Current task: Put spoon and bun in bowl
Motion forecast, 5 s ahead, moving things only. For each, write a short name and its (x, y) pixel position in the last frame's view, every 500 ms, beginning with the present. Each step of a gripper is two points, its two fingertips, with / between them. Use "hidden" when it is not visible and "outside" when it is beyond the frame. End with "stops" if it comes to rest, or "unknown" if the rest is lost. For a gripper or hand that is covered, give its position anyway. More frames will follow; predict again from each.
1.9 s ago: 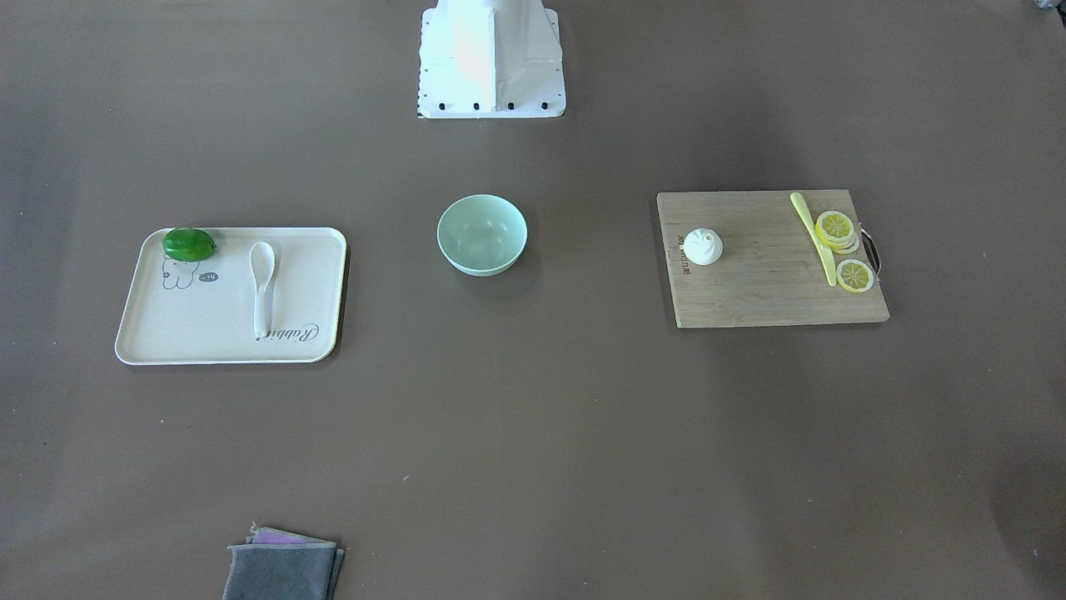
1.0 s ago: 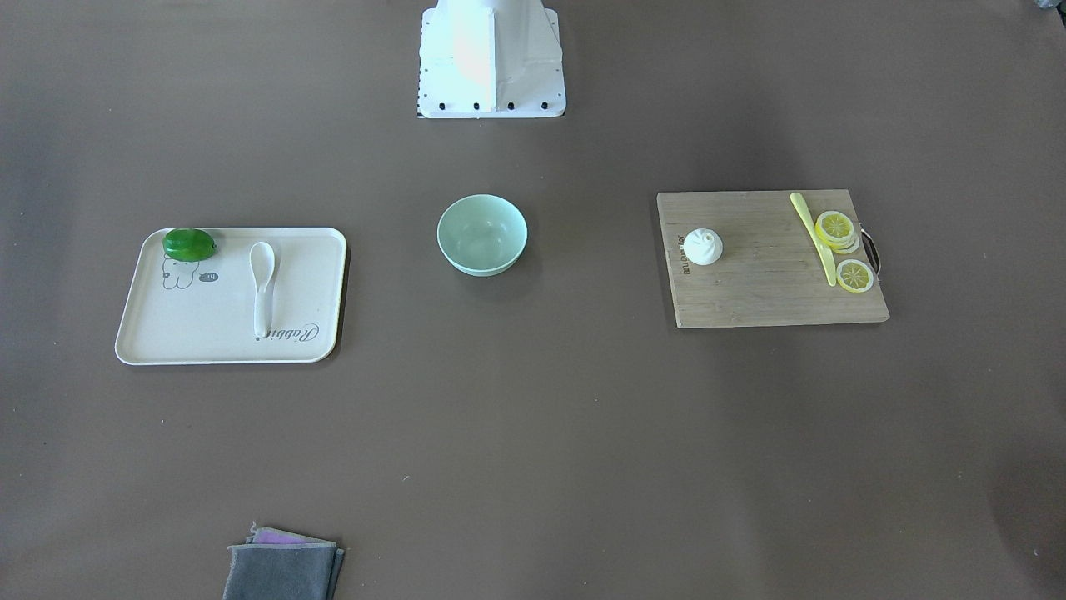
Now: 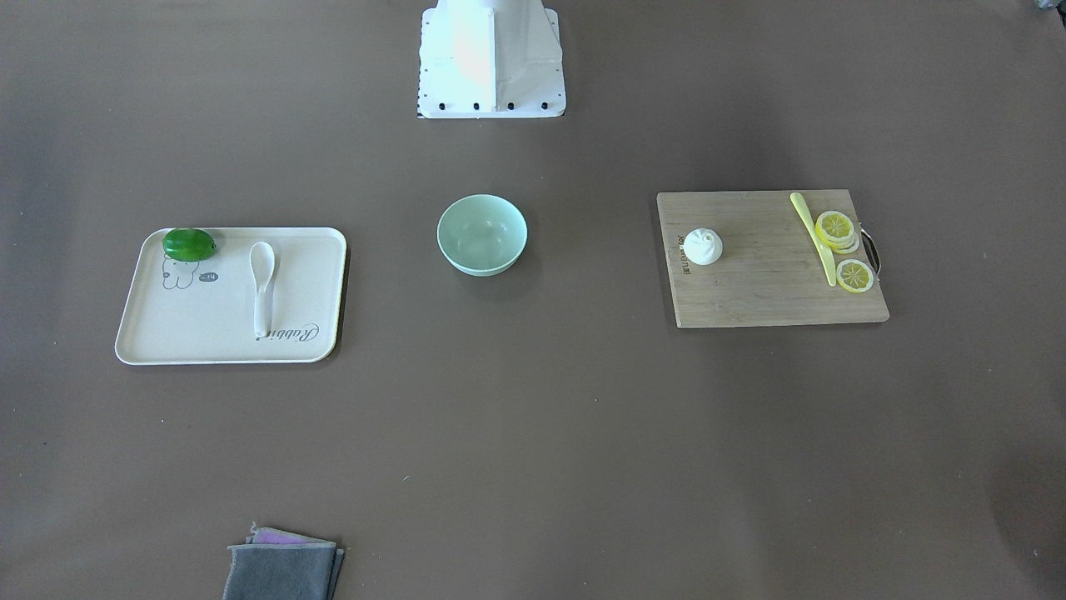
white ceramic spoon: (261, 285) (261, 285) (261, 285) (261, 285) (261, 285) (261, 285) (260, 285) (259, 286) (257, 287) (274, 279) (298, 269)
robot's left gripper: outside outside outside outside outside/(1055, 261) outside/(1036, 283) outside/(1034, 284) outside/(1034, 284) outside/(1034, 285) outside/(1029, 286) (981, 302)/(917, 285)
robot's right gripper: outside outside outside outside (102, 296)/(29, 320) (213, 297)/(147, 316) (270, 293)/(209, 304) (290, 294)/(235, 302) (282, 300)/(247, 304) (272, 300)/(262, 301) (295, 290)/(285, 291)

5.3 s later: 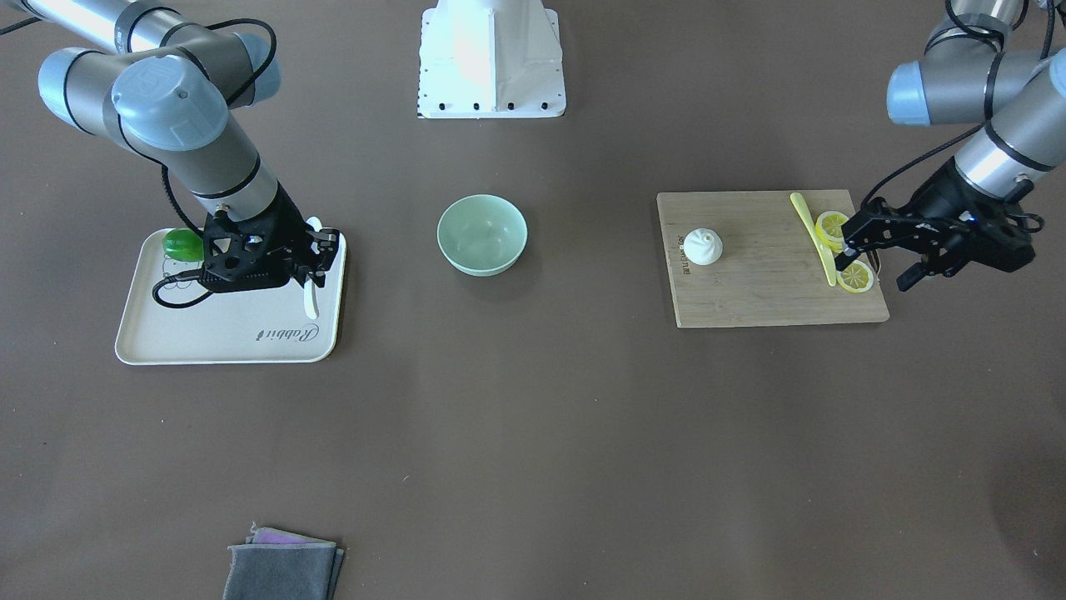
white ceramic spoon: (311, 263) (364, 246) (387, 237) (405, 229) (418, 230) (430, 232) (441, 233) (461, 235) (473, 239) (478, 246) (483, 253)
white steamed bun: (703, 247) (703, 247) (703, 247) (703, 247) (700, 245) (696, 242) (693, 240) (685, 241) (675, 242) (664, 242) (653, 242)
robot's left gripper: (899, 286)/(840, 267) (804, 257)/(750, 239) (728, 253)/(677, 237) (722, 255)/(678, 242) (729, 254)/(687, 242) (720, 251)/(694, 244) (703, 243)/(698, 241) (696, 241)/(693, 240) (689, 245)/(686, 244) (689, 246)/(687, 245) (676, 245)/(672, 244)
robot's right gripper: (325, 283)/(314, 284) (377, 264)/(366, 265) (403, 256)/(392, 257) (418, 248)/(408, 250) (430, 245)/(419, 246) (438, 243)/(427, 244) (451, 252)/(440, 253) (468, 249)/(457, 250) (486, 253)/(476, 255) (492, 251)/(480, 253) (509, 241)/(455, 249)

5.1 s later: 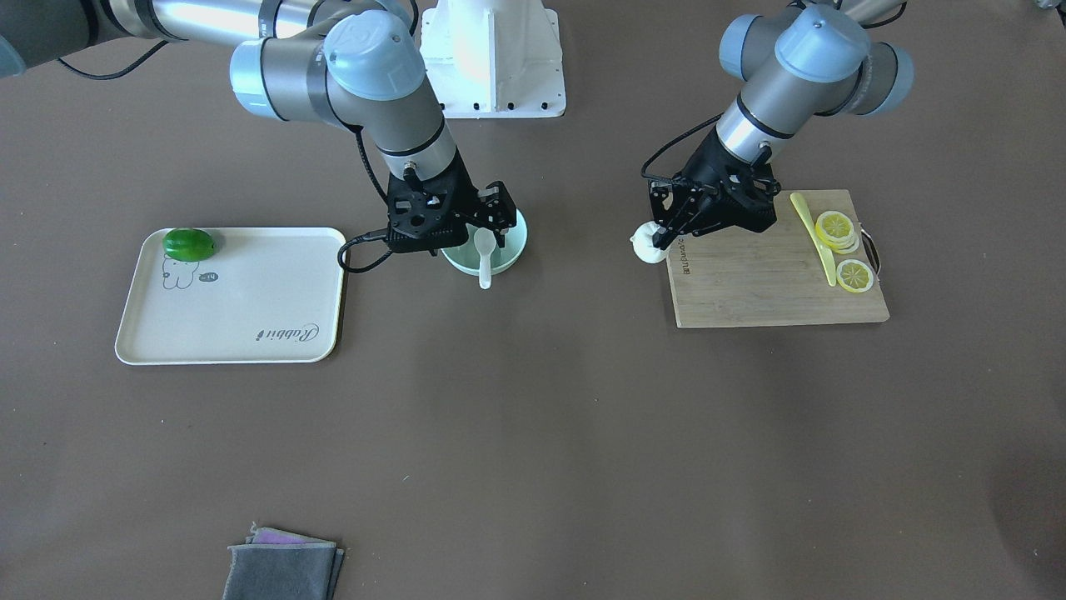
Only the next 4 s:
white steamed bun: (650, 242) (577, 225) (505, 208) (489, 227) (483, 231) stops
robot's left gripper: (659, 245)/(656, 244) (570, 219)/(567, 217) (514, 213)/(511, 212) (493, 213)/(489, 211) (531, 234)/(486, 221) (660, 278)/(593, 267) (884, 309)/(802, 301) outside/(991, 301) outside
robot's right gripper: (500, 244)/(438, 252) (420, 270)/(357, 280) (396, 273)/(332, 285) (378, 268)/(314, 283) (302, 285)/(236, 304) (119, 304)/(44, 326) outside outside outside

